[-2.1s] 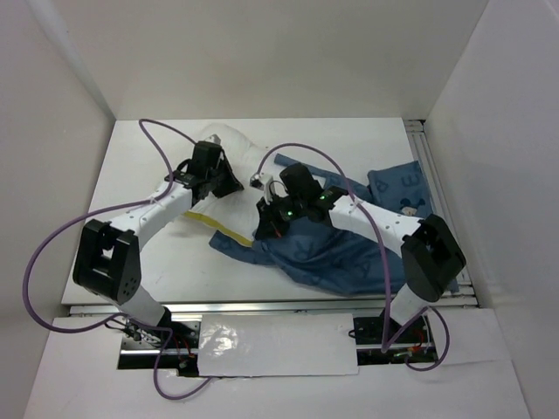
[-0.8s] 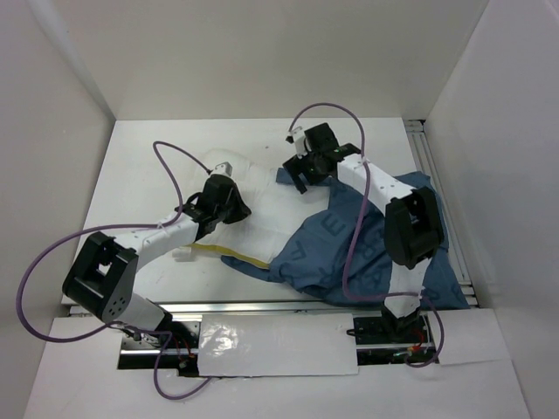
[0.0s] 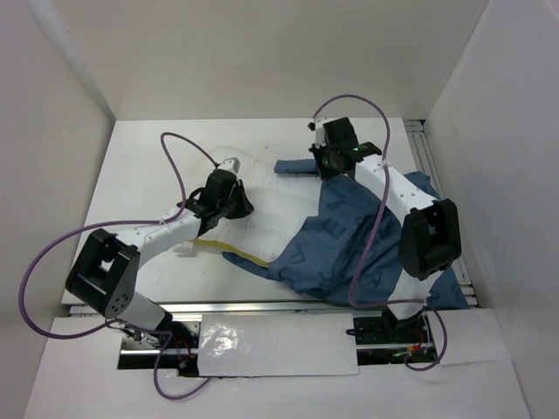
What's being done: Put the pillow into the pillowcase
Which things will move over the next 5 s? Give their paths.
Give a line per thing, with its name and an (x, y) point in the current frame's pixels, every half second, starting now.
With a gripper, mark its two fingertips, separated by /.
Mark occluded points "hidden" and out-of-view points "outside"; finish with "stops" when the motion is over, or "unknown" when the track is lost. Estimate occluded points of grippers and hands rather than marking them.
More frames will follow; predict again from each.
white pillow with yellow trim: (255, 206) (241, 186) (234, 199) (231, 214) (231, 214) (231, 211) (233, 205) (236, 204) (238, 203) (236, 197) (234, 202)
blue patterned pillowcase: (367, 245) (356, 200) (351, 184) (348, 180) (342, 179) (342, 177) (342, 172) (342, 171) (341, 173) (341, 181) (338, 184)
robot's left gripper: (253, 207)/(253, 207) (254, 177)/(254, 177) (237, 191)/(237, 191) (229, 207)/(247, 208) (261, 224)/(272, 238) (271, 222)/(271, 222) (277, 195)/(277, 195) (276, 194)/(276, 194) (279, 191)/(279, 191) (270, 186)/(270, 186) (273, 193)/(273, 193)
robot's right gripper: (319, 173)/(319, 173) (256, 150)/(256, 150) (232, 151)/(239, 150) (261, 165)/(279, 160) (301, 193)/(324, 190) (305, 218)/(326, 213) (295, 210)/(310, 207) (305, 194)/(305, 194) (280, 198)/(280, 198) (273, 219)/(273, 219) (268, 245)/(268, 245)

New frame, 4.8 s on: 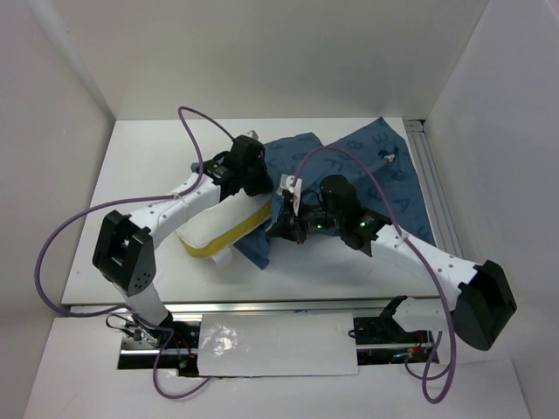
white pillow with yellow trim: (238, 199) (227, 208) (227, 208) (223, 204) (210, 190) (200, 185) (202, 206) (212, 234) (214, 237) (213, 229) (214, 214)
blue patterned pillowcase: (342, 184) (332, 183) (332, 183) (327, 183) (309, 182) (296, 175) (292, 174) (292, 189) (297, 185) (299, 181) (300, 178)
robot's left gripper: (273, 187)/(273, 187) (254, 218)/(267, 214) (208, 213)/(235, 202) (226, 208)/(227, 207) (223, 199)/(223, 199) (223, 181)/(223, 181) (219, 207)/(219, 207) (222, 231)/(227, 231) (190, 219)/(216, 208) (197, 222)/(214, 215) (213, 205)/(213, 205)
robot's right gripper: (265, 233)/(265, 233) (280, 244)/(289, 231) (267, 196)/(283, 186) (260, 188)/(262, 187) (246, 175)/(246, 175) (205, 158)/(205, 158) (229, 176)/(230, 176) (241, 185)/(259, 168) (211, 197)/(221, 174) (218, 174)/(218, 174) (218, 153)/(218, 153)

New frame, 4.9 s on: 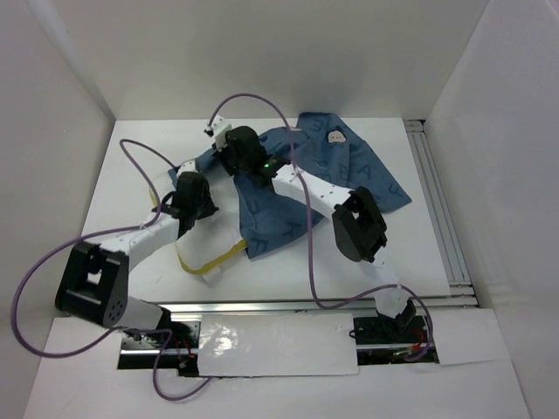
white pillow with yellow trim: (215, 216) (205, 199) (209, 197) (216, 206) (223, 216) (225, 220) (225, 221) (225, 222) (224, 222) (226, 212) (229, 187)
blue patterned pillowcase: (303, 178) (280, 176) (273, 158) (276, 166) (280, 174) (281, 178) (281, 179) (281, 180) (273, 179) (274, 172) (271, 166)
robot's left gripper: (213, 205)/(213, 205) (211, 195)/(211, 195) (225, 183)/(225, 183) (227, 192)/(227, 192) (214, 203)/(237, 201) (239, 205)/(262, 207) (216, 232)/(241, 227) (235, 230)/(235, 230) (239, 227)/(239, 227) (238, 214)/(238, 214) (238, 175)/(238, 175)
robot's right gripper: (220, 159)/(220, 159) (213, 135)/(213, 135) (183, 145)/(183, 145) (188, 171)/(188, 170) (208, 198)/(231, 187) (243, 183)/(263, 174) (304, 178)/(324, 169) (310, 178)/(310, 178) (268, 192)/(268, 192) (284, 176)/(310, 170) (304, 197)/(332, 190)

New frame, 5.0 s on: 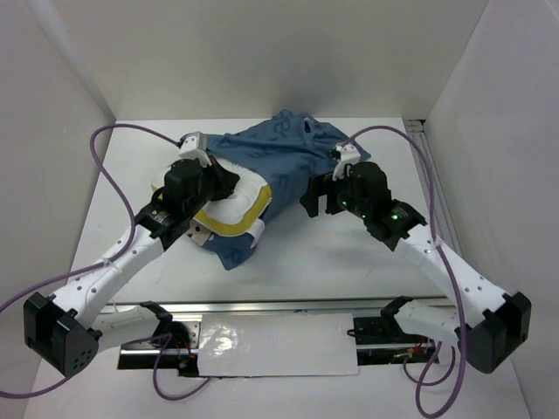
white pillow with yellow trim: (230, 185) (231, 184) (235, 183) (245, 184) (258, 191) (246, 199) (246, 199) (243, 198) (237, 200) stops
blue patterned pillowcase: (271, 166) (275, 163) (280, 159) (295, 159) (319, 183) (300, 185) (294, 185) (290, 183) (284, 183) stops
robot's left gripper: (238, 175)/(238, 175) (240, 172)/(240, 172) (238, 174)/(238, 174) (234, 174)/(234, 174) (246, 180)/(246, 180) (234, 205)/(234, 205) stops
robot's right gripper: (301, 199)/(327, 191) (253, 222)/(276, 212) (289, 185)/(289, 185) (245, 199)/(245, 199) (250, 223)/(250, 223) (287, 222)/(299, 214) (330, 193)/(345, 193) (327, 185)/(327, 185) (326, 179)/(329, 179) (314, 180)/(331, 179) (313, 176)/(322, 175)

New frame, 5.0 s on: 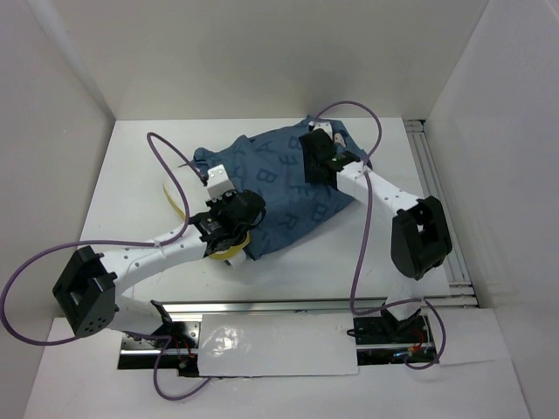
white pillow with yellow trim: (234, 201) (236, 203) (235, 202) (253, 208) (258, 213) (256, 215) (257, 213) (266, 205) (283, 193) (291, 201) (293, 201)
blue patterned pillowcase: (283, 181) (283, 179) (284, 183) (307, 199) (311, 209) (315, 211) (317, 211) (323, 199) (330, 174) (331, 190) (336, 190)
robot's left gripper: (234, 202)/(234, 202) (236, 204)/(236, 204) (232, 186)/(232, 186) (239, 192)/(239, 192) (231, 225)/(259, 216) (194, 209)/(218, 193) (217, 201)/(225, 197) (236, 196)/(236, 196) (261, 181)/(261, 181) (265, 188)/(265, 188) (240, 200)/(264, 196)
robot's right gripper: (312, 175)/(323, 174) (292, 166)/(292, 166) (258, 180)/(258, 180) (275, 169)/(275, 169) (316, 206)/(330, 206) (262, 159)/(283, 153) (245, 164)/(246, 163) (229, 160)/(229, 160) (218, 139)/(218, 139) (239, 157)/(240, 157) (262, 170)/(283, 167)

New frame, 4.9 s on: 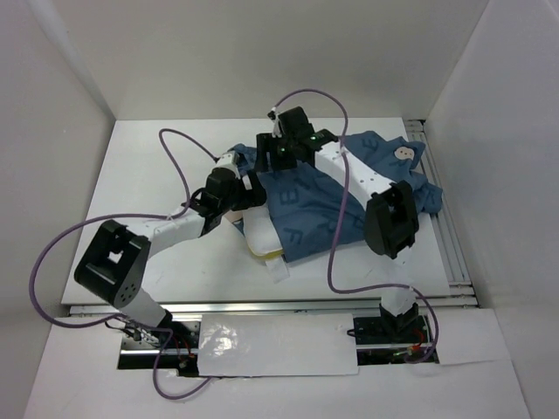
white pillow with yellow trim: (293, 201) (293, 201) (293, 201) (297, 196) (306, 180) (313, 186) (314, 189) (315, 180) (316, 166) (316, 170) (309, 168)
blue patterned pillowcase: (336, 190) (336, 190) (336, 190) (338, 185) (344, 180) (346, 180) (344, 181) (342, 179) stops
robot's left gripper: (244, 197)/(267, 193) (231, 239)/(254, 237) (261, 248)/(266, 249) (269, 239)/(269, 239) (281, 200)/(281, 200) (262, 237)/(278, 237) (216, 235)/(241, 229) (220, 230)/(239, 227) (254, 193)/(271, 191) (266, 192)/(289, 190) (277, 191)/(298, 189)
robot's right gripper: (255, 170)/(273, 168) (279, 202)/(297, 196) (281, 244)/(295, 236) (286, 234)/(286, 234) (273, 201)/(273, 201) (286, 215)/(300, 209) (257, 195)/(283, 183) (278, 190)/(278, 190) (289, 156)/(289, 156) (286, 160)/(286, 160) (277, 152)/(277, 152)

